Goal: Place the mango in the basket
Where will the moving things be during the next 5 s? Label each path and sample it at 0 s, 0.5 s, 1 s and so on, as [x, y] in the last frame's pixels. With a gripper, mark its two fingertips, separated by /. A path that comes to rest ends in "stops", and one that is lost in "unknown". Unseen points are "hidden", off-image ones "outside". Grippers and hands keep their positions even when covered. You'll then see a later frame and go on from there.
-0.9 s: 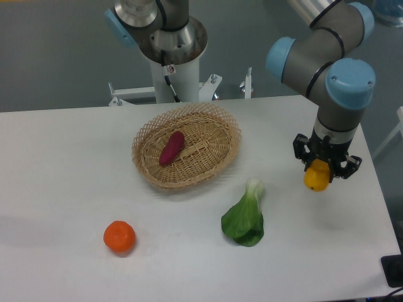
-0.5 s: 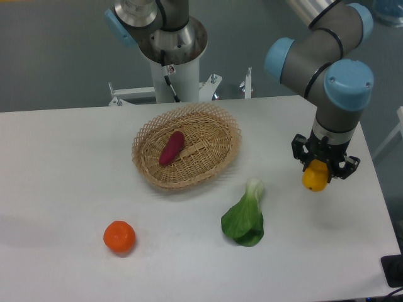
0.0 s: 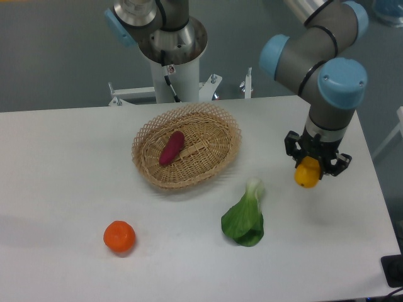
yellow mango: [312, 165] [281, 161] [243, 156] [214, 150] [204, 149] [200, 156] [201, 155] stops
gripper: [316, 175]/[305, 170] [283, 169]/[272, 163] [243, 163]/[234, 156] [212, 158]/[203, 150] [205, 156]/[196, 146] [210, 162]/[188, 139] [225, 166]/[201, 144] [266, 177]/[237, 157] [310, 180]/[276, 163] [328, 186]/[295, 167] [331, 185]/[298, 165]

